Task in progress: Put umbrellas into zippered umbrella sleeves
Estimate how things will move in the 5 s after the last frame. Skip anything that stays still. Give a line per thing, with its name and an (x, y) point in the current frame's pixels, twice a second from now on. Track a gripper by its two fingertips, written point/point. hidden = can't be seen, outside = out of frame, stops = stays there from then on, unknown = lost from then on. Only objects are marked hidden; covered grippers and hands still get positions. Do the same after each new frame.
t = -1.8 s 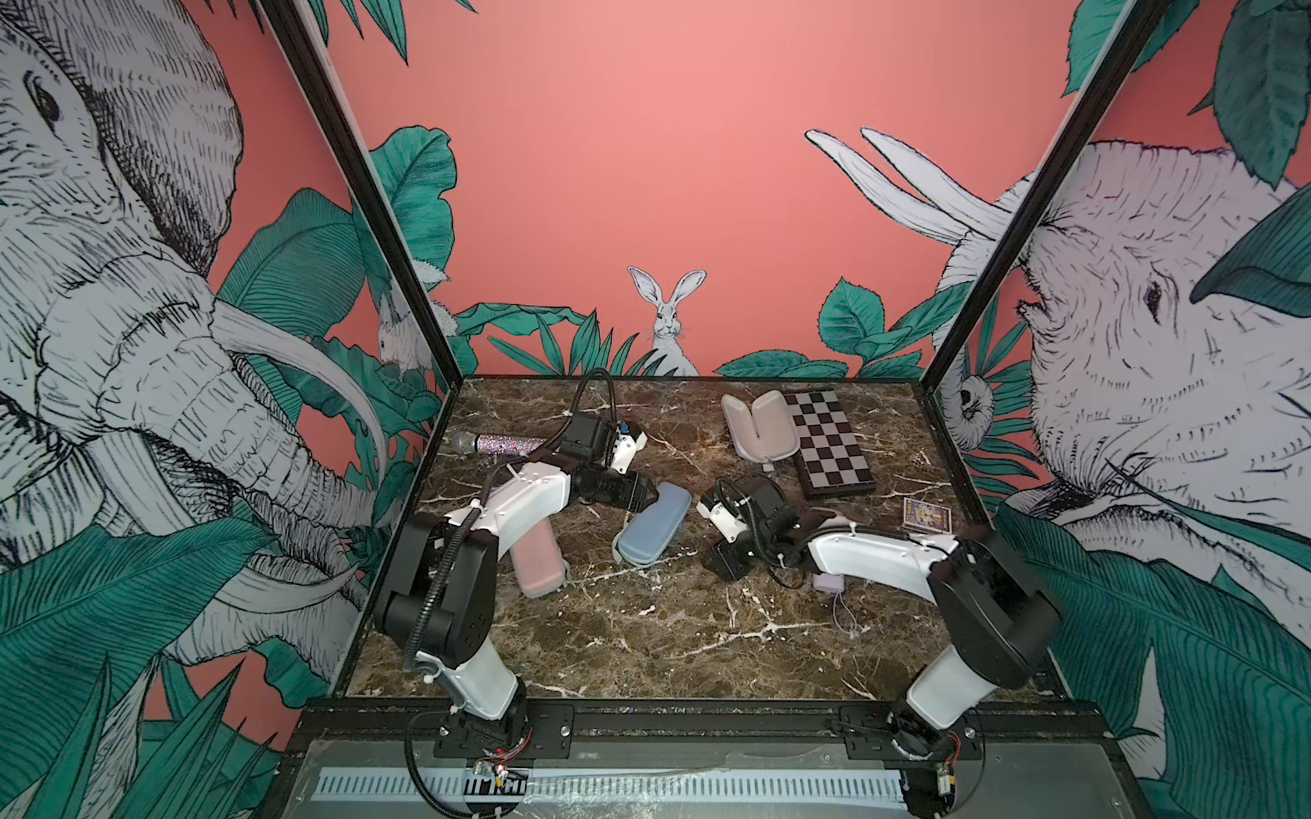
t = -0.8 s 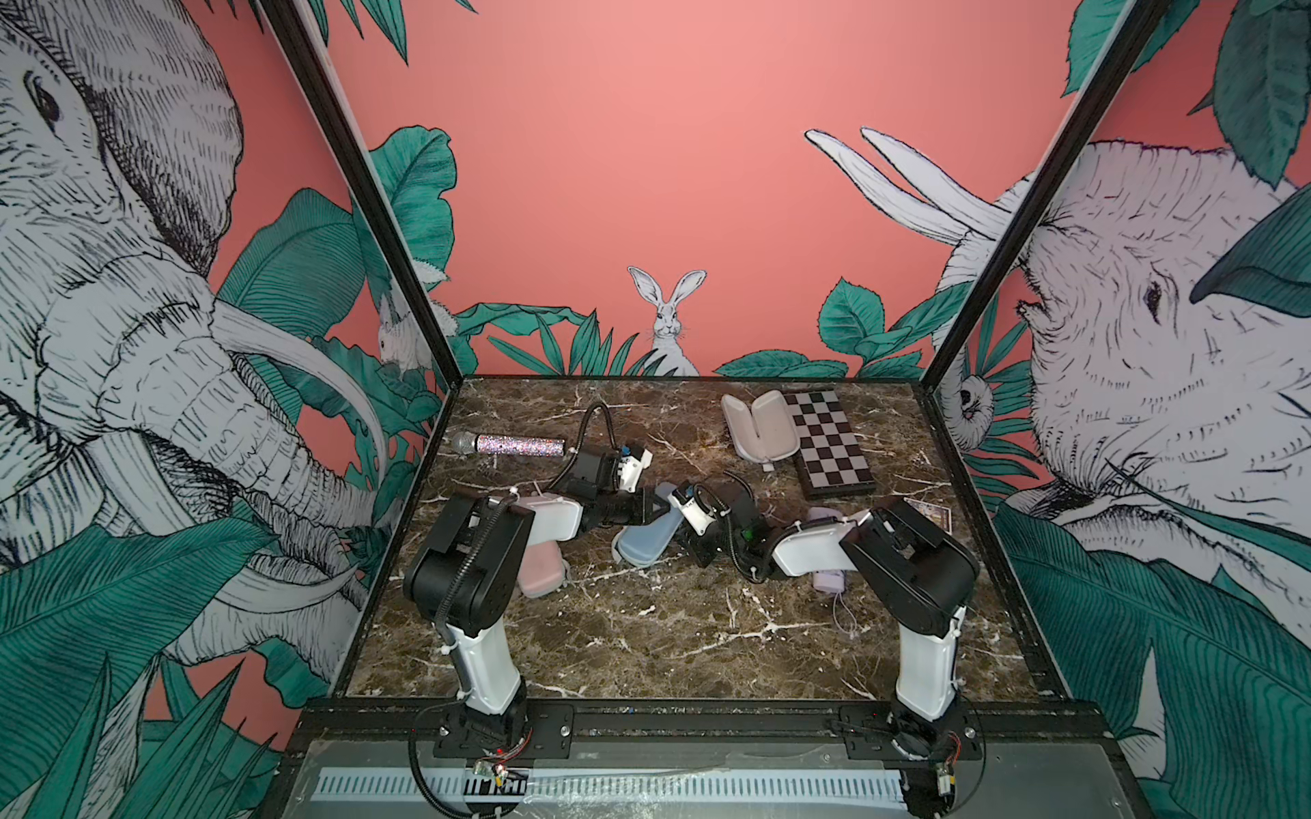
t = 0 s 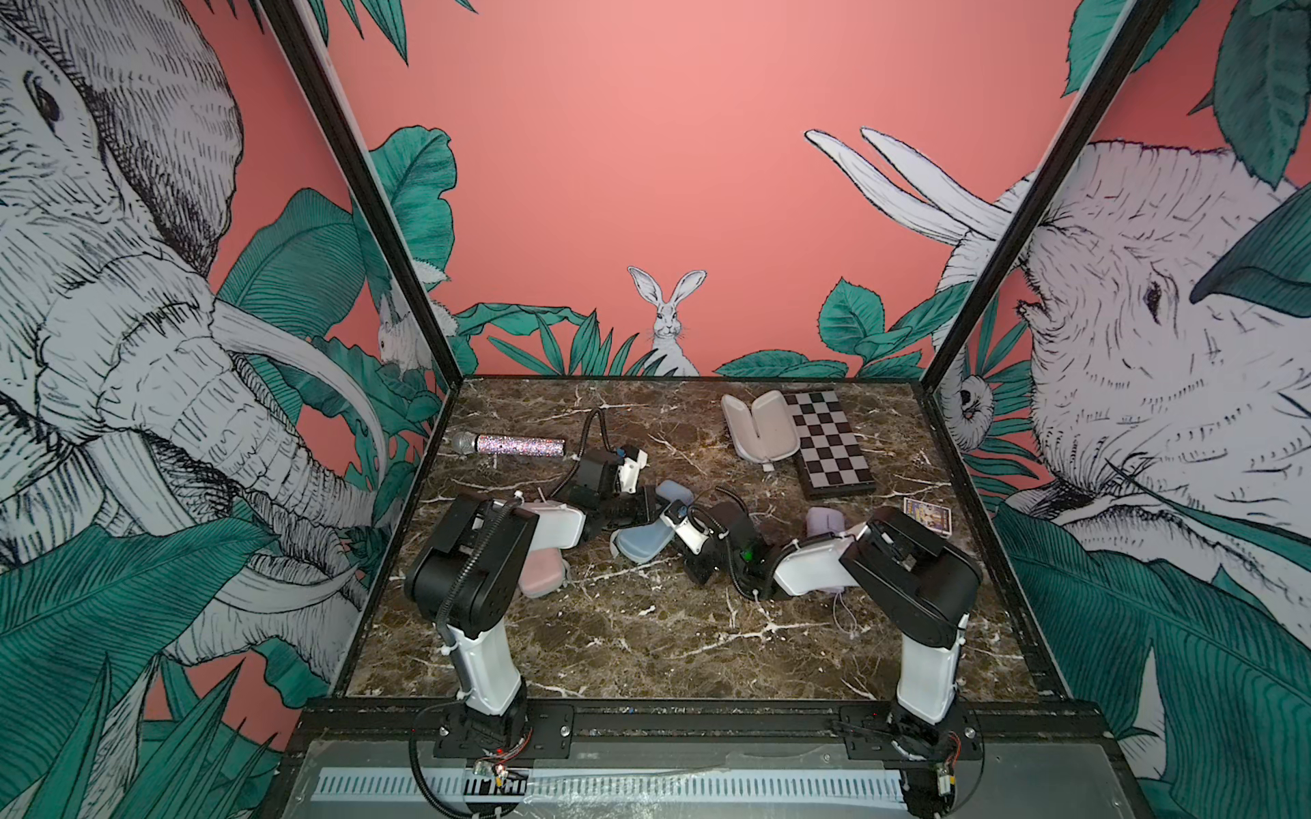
robot's right gripper: (670, 548)/(670, 548) (679, 567)/(679, 567) (705, 540)/(705, 540) (700, 539)/(700, 539) (685, 562)/(685, 562) (659, 570)/(659, 570) (709, 550)/(718, 546) (678, 562)/(693, 553) (707, 546)/(723, 539) (684, 557)/(699, 548) (677, 555)/(694, 547)

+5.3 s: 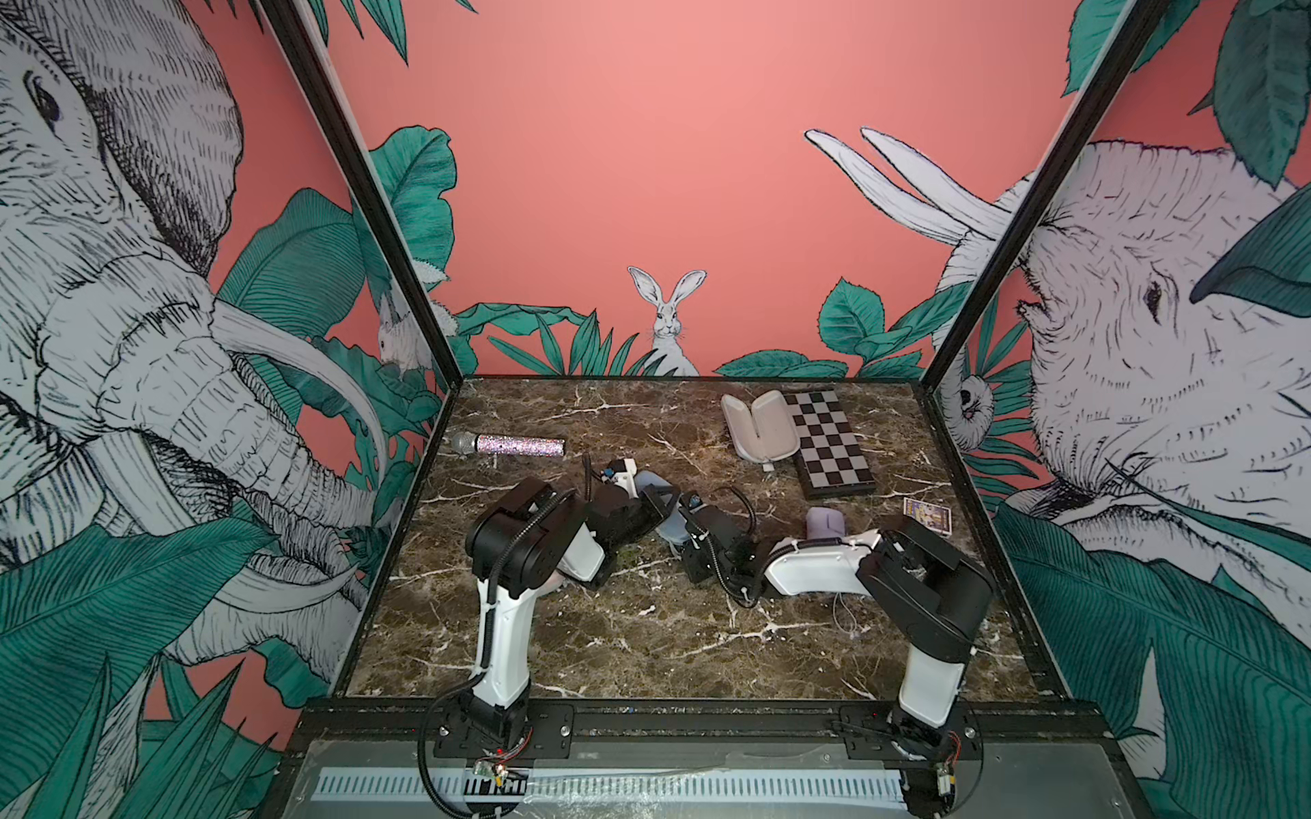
blue zippered sleeve: (666, 510) (666, 510) (666, 503) (674, 511) (690, 542) (688, 561) (639, 586) (639, 586) (639, 586) (615, 590) (603, 592)
lilac zippered sleeve with beige lining: (760, 428) (760, 428) (760, 428) (760, 428) (760, 428) (760, 428) (760, 428) (760, 428) (759, 429) (744, 500) (745, 565)
robot's left gripper: (677, 497)/(677, 497) (676, 496)/(676, 496) (668, 489)/(668, 489) (669, 490)/(669, 490) (675, 496)/(675, 496) (669, 536)/(669, 536) (621, 479)/(626, 477) (683, 492)/(703, 493) (722, 573)/(741, 576) (654, 561)/(677, 561) (670, 536)/(696, 530)
robot's right gripper: (682, 549)/(690, 545) (683, 550)/(683, 549) (657, 549)/(658, 549) (628, 554)/(628, 554) (634, 540)/(648, 537) (696, 529)/(718, 534) (654, 521)/(679, 525) (781, 422)/(811, 424) (778, 440)/(789, 440) (766, 506)/(766, 506) (808, 549)/(848, 558)

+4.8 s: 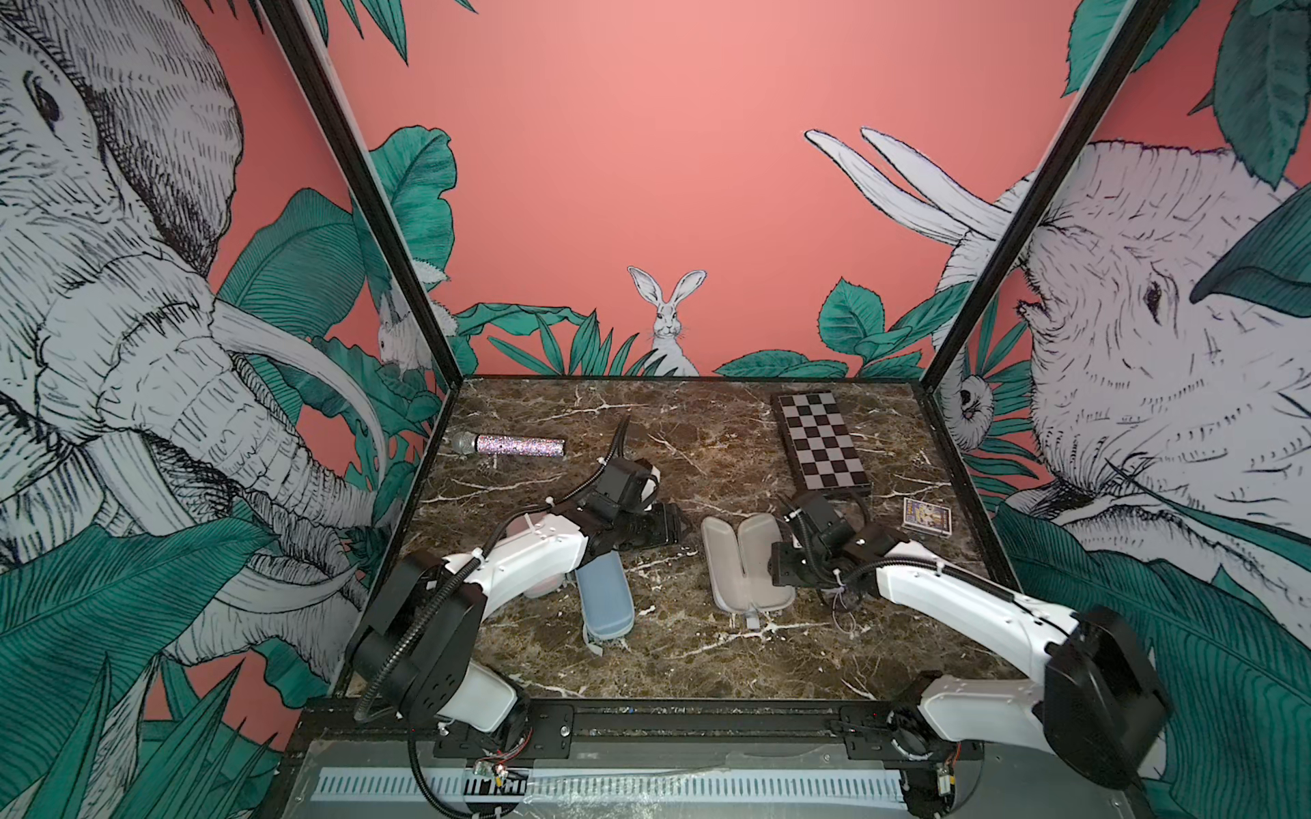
lilac folded umbrella: (830, 551) (829, 544) (828, 538) (775, 519) (742, 538) (715, 563) (719, 571) (717, 575) stops
robot's left gripper: (666, 533)/(692, 527) (686, 555)/(714, 549) (694, 567)/(707, 564) (706, 573)/(707, 573) (696, 562)/(696, 562) stops
robot's right gripper: (770, 564)/(798, 568) (808, 547)/(849, 551) (815, 531)/(832, 533) (767, 500)/(785, 502) (726, 463)/(744, 465) (706, 532)/(722, 533) (719, 551)/(741, 551) (701, 551)/(732, 549) (705, 538)/(742, 543) (707, 546)/(732, 546) (695, 562)/(729, 559)

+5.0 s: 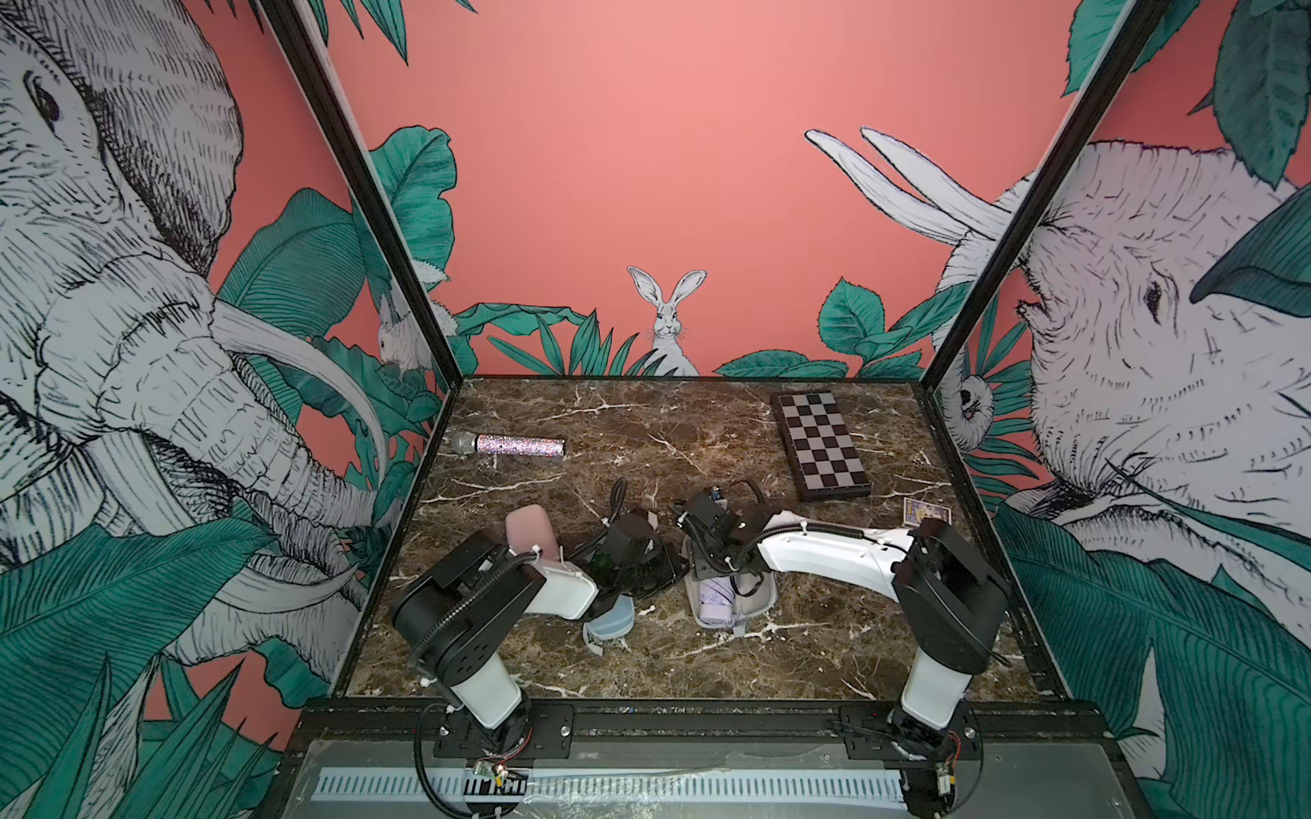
lilac zippered sleeve with beige lining: (727, 577) (725, 577) (723, 577) (721, 577) (722, 579) (721, 578) (721, 577) (716, 576) (707, 573) (700, 571) (694, 570)
robot's left gripper: (689, 566)/(691, 565) (678, 547)/(684, 544) (674, 567)/(676, 566) (682, 564)/(682, 563) (680, 565)/(681, 564) (680, 564)/(681, 563) (674, 568)/(677, 567) (674, 570)/(676, 569) (658, 545)/(664, 542) (696, 511)/(705, 507) (695, 547)/(703, 545)
robot's right gripper: (695, 562)/(729, 559) (707, 537)/(743, 542) (698, 546)/(724, 553) (691, 550)/(723, 554) (701, 539)/(724, 541) (693, 541)/(720, 544) (749, 548)/(783, 559) (685, 555)/(713, 563) (679, 556)/(705, 562) (714, 580)/(730, 582) (712, 581)/(740, 585)

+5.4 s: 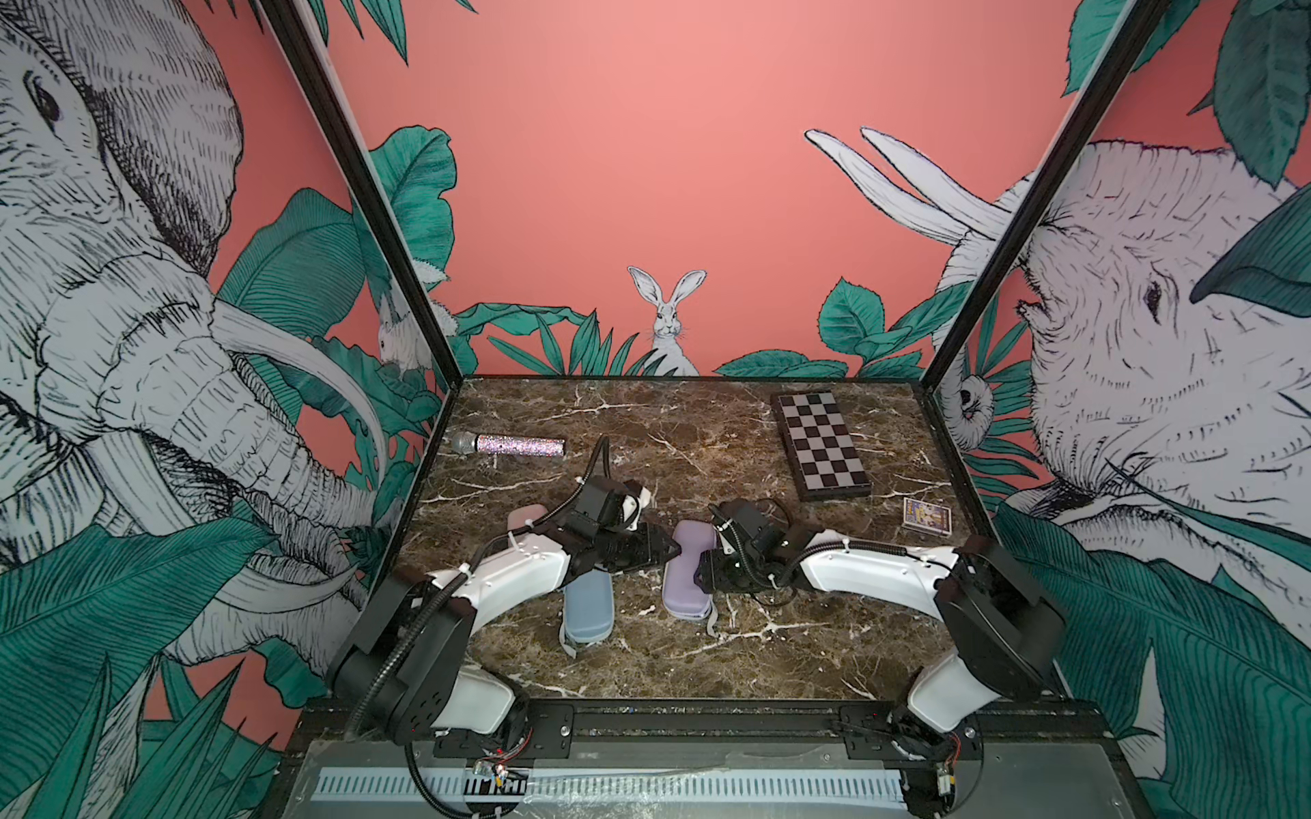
lilac zippered sleeve with beige lining: (690, 569) (690, 570) (691, 575) (694, 573) (696, 568) (699, 561) (699, 554) (700, 546) stops
robot's left gripper: (663, 555)/(680, 550) (666, 569)/(685, 561) (710, 523)/(725, 519) (684, 545)/(705, 545) (684, 630)/(705, 633) (684, 556)/(705, 559) (685, 541)/(701, 542) (695, 531)/(709, 530) (694, 523)/(706, 521) stops
robot's right gripper: (695, 579)/(721, 580) (695, 581)/(713, 583) (683, 586)/(707, 594) (733, 550)/(764, 554) (684, 521)/(709, 519) (727, 521)/(756, 522) (700, 612)/(720, 610) (695, 595)/(713, 596) (695, 582)/(716, 580) (676, 583)/(698, 580) (687, 572)/(706, 569)

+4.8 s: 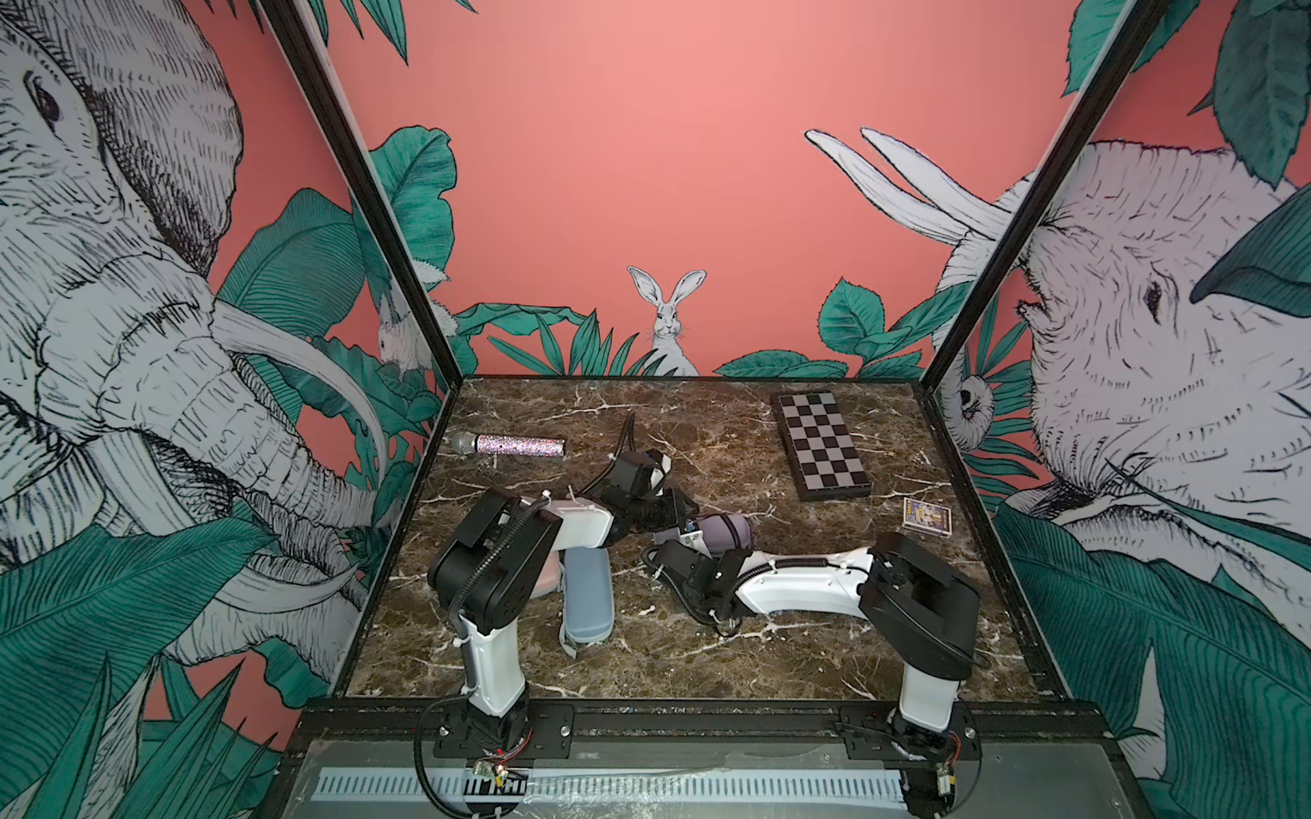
robot's left gripper: (686, 517)/(699, 514) (687, 527)/(700, 525) (688, 530)/(702, 529) (687, 520)/(713, 524) (706, 529)/(722, 534) (710, 538)/(723, 541) (708, 536)/(719, 539) stops
robot's right gripper: (682, 580)/(702, 577) (692, 571)/(707, 568) (730, 556)/(730, 556) (718, 568)/(718, 567) (723, 575)/(735, 565) (719, 584)/(731, 573) (707, 572)/(717, 563) (714, 557)/(714, 557) (753, 534)/(753, 534) (718, 574)/(729, 565) (711, 555)/(715, 552)

